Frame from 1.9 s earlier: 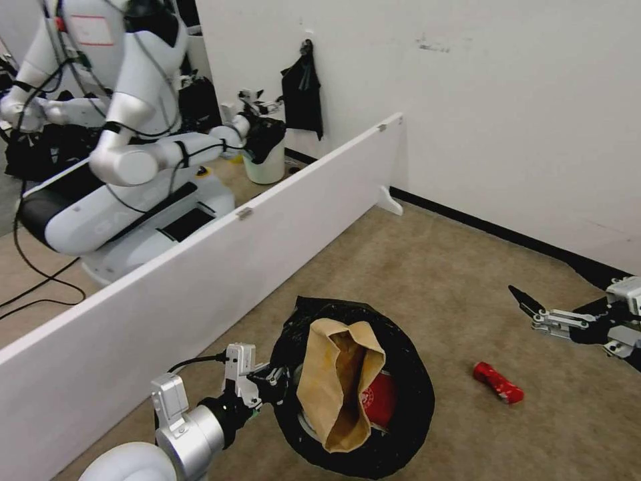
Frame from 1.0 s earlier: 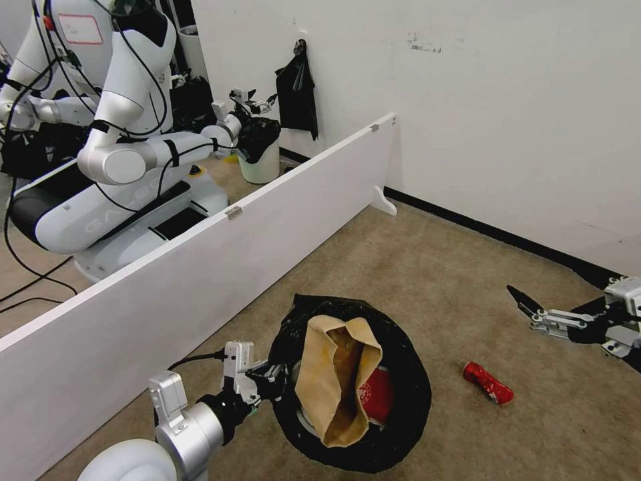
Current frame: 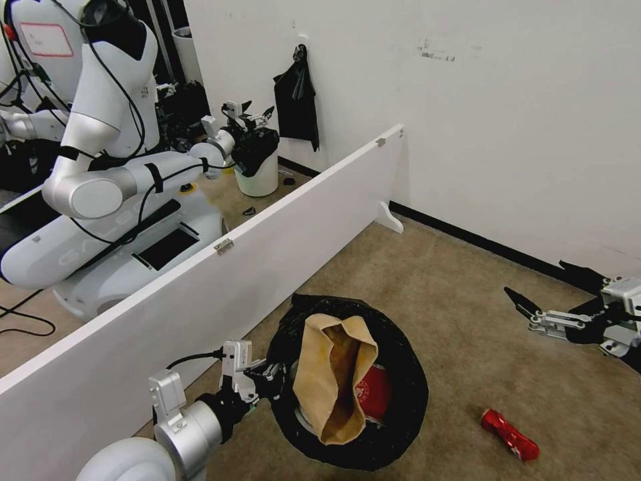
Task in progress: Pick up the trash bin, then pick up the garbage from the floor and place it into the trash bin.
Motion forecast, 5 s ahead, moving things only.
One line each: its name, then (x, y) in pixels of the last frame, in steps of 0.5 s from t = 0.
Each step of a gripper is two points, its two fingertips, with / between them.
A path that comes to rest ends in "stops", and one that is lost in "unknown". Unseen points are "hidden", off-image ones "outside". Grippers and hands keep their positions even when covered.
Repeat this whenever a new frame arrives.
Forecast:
trash bin with black liner: (347, 382) (347, 383) (346, 381) (343, 376) (332, 372) (319, 369) (322, 365) (322, 359) stops
crushed red soda can: (510, 434) (507, 431) (504, 431) (484, 429) stops
brown paper bag: (335, 378) (335, 379) (335, 378) (332, 373) (323, 370) (312, 367) (314, 364) (314, 357) (314, 353) stops
red paper cup: (368, 395) (368, 396) (367, 394) (364, 388) (354, 383) (342, 379) (344, 375) (345, 368) (344, 364) stops
robot's left gripper: (300, 348)/(300, 348) (300, 349)/(300, 349) (299, 348)/(299, 348) (298, 345)/(298, 345) (289, 341)/(289, 341) (277, 343)/(277, 343) (277, 341)/(278, 341) (278, 335)/(278, 335) (277, 333)/(277, 333) stops
robot's right gripper: (565, 265)/(509, 290) (568, 269)/(512, 295) (565, 273)/(510, 298) (557, 273)/(504, 300) (533, 276)/(487, 303) (504, 293)/(465, 313) (500, 313)/(463, 329) (506, 324)/(471, 338) (517, 347)/(484, 366) (525, 365)/(494, 387) (519, 383)/(489, 405)

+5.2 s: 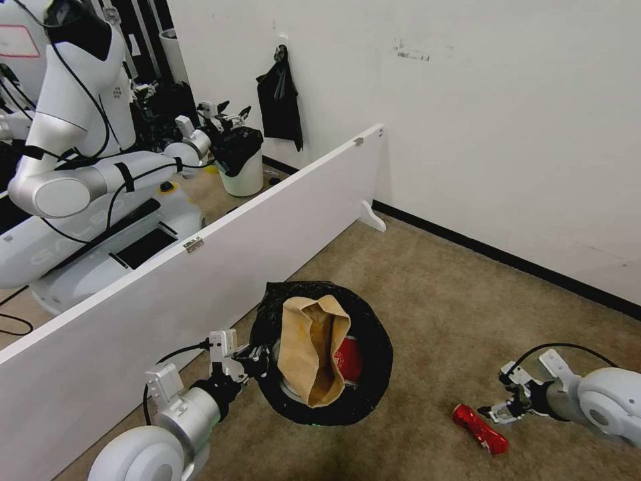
robot's right gripper: (509, 389)/(480, 409) (497, 393)/(469, 413) (491, 401)/(464, 420) (494, 408)/(467, 428) (484, 412)/(456, 430) (486, 417)/(458, 435) (491, 423)/(463, 442) (489, 418)/(462, 435) (473, 421)/(446, 439) (455, 421)/(429, 438) (470, 424)/(443, 442)

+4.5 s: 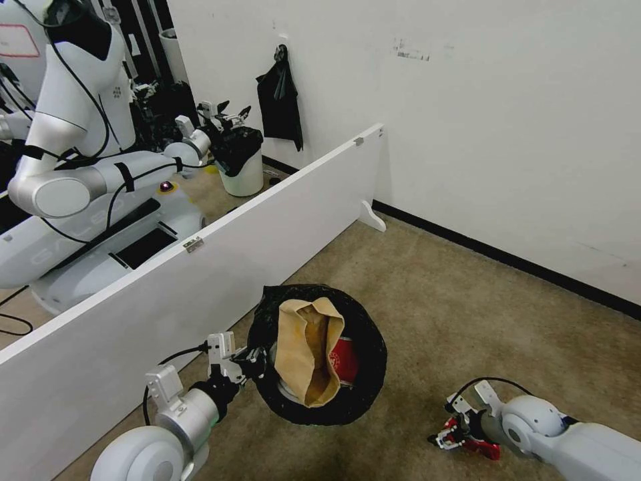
trash bin with black liner: (317, 355) (318, 355) (318, 355) (319, 354) (320, 354) (321, 355) (325, 359) (331, 362) (340, 364) (347, 364) (347, 361)
crushed red soda can: (472, 439) (472, 439) (472, 439) (472, 439) (480, 433) (499, 416) (493, 360) (467, 306) (446, 293) (427, 283) (419, 288)
brown paper bag: (309, 352) (310, 352) (310, 352) (311, 351) (312, 351) (313, 352) (315, 355) (319, 356) (327, 355) (332, 353) (331, 350)
red paper cup: (339, 362) (339, 362) (340, 362) (341, 361) (342, 361) (342, 362) (345, 367) (352, 370) (362, 372) (370, 372) (370, 368)
robot's left gripper: (276, 333)/(276, 333) (277, 333)/(277, 333) (277, 333)/(278, 333) (277, 333)/(277, 333) (278, 332)/(278, 332) (280, 332)/(280, 332) (282, 338)/(283, 338) (293, 342)/(293, 342) (306, 345)/(306, 345) stops
robot's right gripper: (455, 421)/(429, 438) (470, 424)/(443, 442) (479, 427)/(453, 446) (469, 431)/(456, 441) (471, 433)/(463, 439) (490, 418)/(482, 424) (482, 349)/(473, 354) (462, 293)/(453, 298) (436, 278)/(426, 284) (418, 276)/(408, 283) (417, 276)/(410, 287)

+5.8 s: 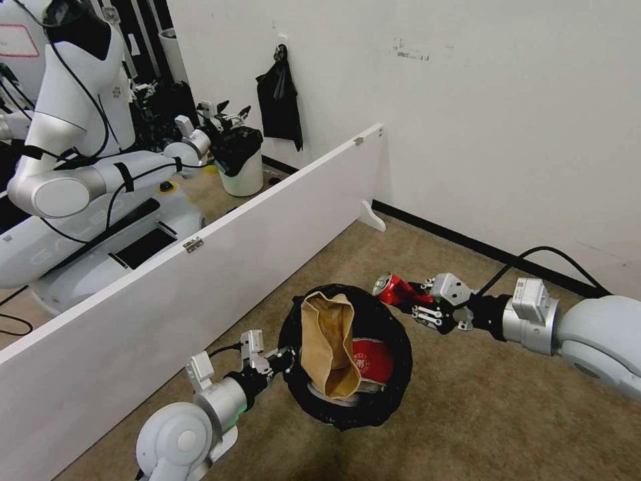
trash bin with black liner: (346, 357) (344, 360) (342, 364) (338, 363) (333, 363) (331, 361) (330, 357) (331, 350) (332, 343) (334, 343) (339, 345)
crushed red soda can: (407, 295) (399, 300) (392, 305) (391, 307) (409, 301) (412, 299) (395, 304) (382, 315) (380, 319) (376, 321) (376, 324)
brown paper bag: (330, 345) (326, 348) (322, 352) (319, 353) (317, 354) (316, 352) (317, 349) (319, 343) (320, 337) (321, 337) (325, 339)
red paper cup: (369, 363) (365, 367) (362, 372) (359, 372) (356, 372) (353, 370) (351, 366) (351, 358) (354, 350) (356, 350) (361, 353)
robot's left gripper: (307, 339)/(307, 339) (306, 339)/(307, 339) (306, 338)/(306, 338) (300, 339)/(300, 339) (296, 338)/(296, 338) (294, 340)/(295, 340) (293, 336)/(294, 336) (295, 329)/(295, 329) (295, 323)/(295, 323) (297, 322)/(297, 322) (301, 325)/(301, 325)
robot's right gripper: (395, 290)/(390, 303) (377, 303)/(369, 311) (376, 307)/(367, 312) (383, 301)/(375, 306) (406, 295)/(398, 300) (411, 284)/(403, 289) (392, 289)/(383, 292) (375, 311)/(365, 313) (373, 314)/(363, 314) (369, 315)/(359, 315) (368, 317)/(359, 318)

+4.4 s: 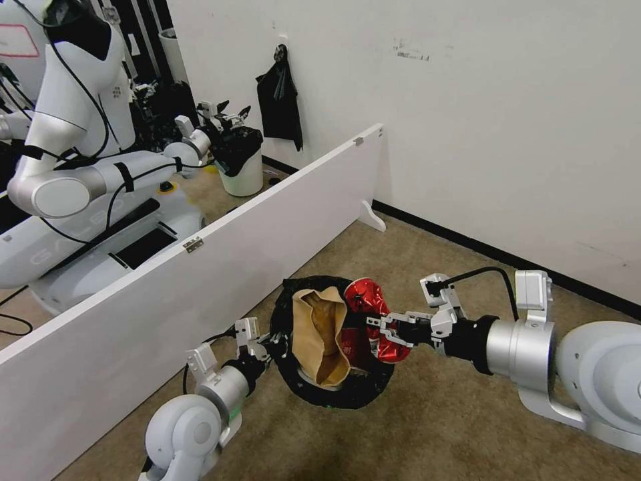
crushed red soda can: (377, 321) (376, 324) (376, 329) (377, 331) (380, 330) (383, 328) (384, 330) (383, 329) (380, 329) (369, 339) (363, 352)
robot's right gripper: (369, 315)/(359, 315) (369, 317)/(359, 318) (369, 324)/(359, 325) (369, 327)/(360, 329) (371, 325)/(362, 327) (375, 323)/(365, 324) (377, 324)/(367, 325) (377, 322)/(368, 323) (375, 323)/(362, 325) (383, 324)/(355, 329) (384, 323)/(356, 328)

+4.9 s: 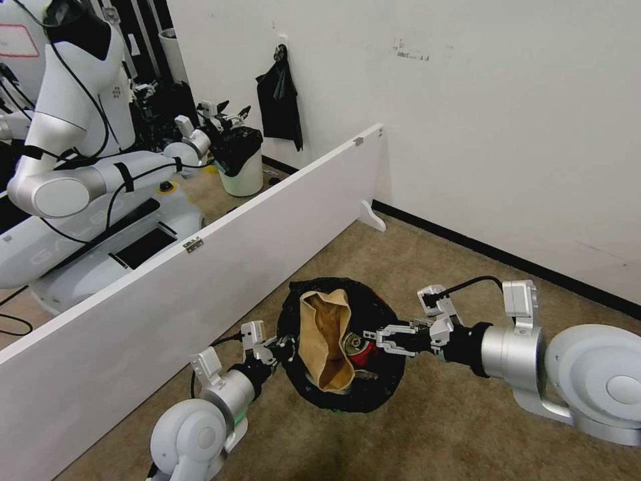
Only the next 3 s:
trash bin with black liner: (340, 345) (339, 345) (338, 346) (337, 346) (340, 348) (353, 355) (373, 364)
crushed red soda can: (363, 351) (365, 359) (367, 368) (368, 371) (370, 375) (381, 385) (401, 398)
brown paper bag: (325, 341) (324, 341) (323, 341) (322, 341) (325, 343) (337, 350) (356, 358)
red paper cup: (362, 354) (360, 353) (359, 352) (358, 353) (360, 355) (371, 362) (392, 371)
robot's left gripper: (303, 325)/(303, 325) (302, 325)/(302, 325) (300, 325)/(300, 325) (299, 325)/(299, 325) (301, 326)/(301, 326) (312, 329)/(312, 329) (331, 338)/(331, 338)
robot's right gripper: (384, 323)/(356, 328) (388, 320)/(356, 327) (390, 312)/(353, 321) (407, 292)/(366, 300) (442, 267)/(397, 276) (489, 254)/(441, 275) (535, 269)/(481, 305)

